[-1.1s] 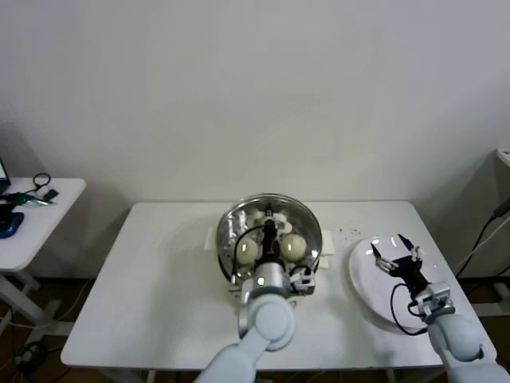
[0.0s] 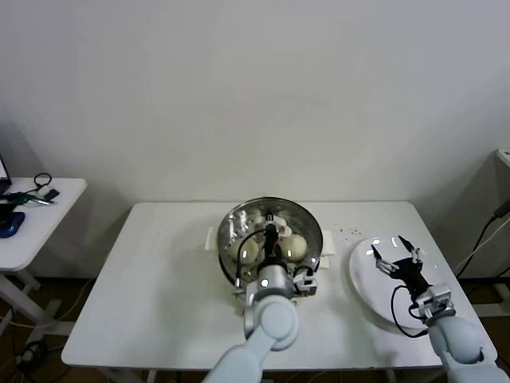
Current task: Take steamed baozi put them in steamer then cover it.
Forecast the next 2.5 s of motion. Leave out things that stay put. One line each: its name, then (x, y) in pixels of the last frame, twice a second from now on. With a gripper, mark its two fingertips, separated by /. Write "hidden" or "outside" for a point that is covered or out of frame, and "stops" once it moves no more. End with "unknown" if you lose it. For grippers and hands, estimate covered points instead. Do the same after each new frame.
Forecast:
robot's left gripper: (269, 209)/(269, 211) (272, 202)/(272, 214) (263, 202)/(264, 225) (235, 207)/(243, 231) (149, 220)/(180, 237) unknown

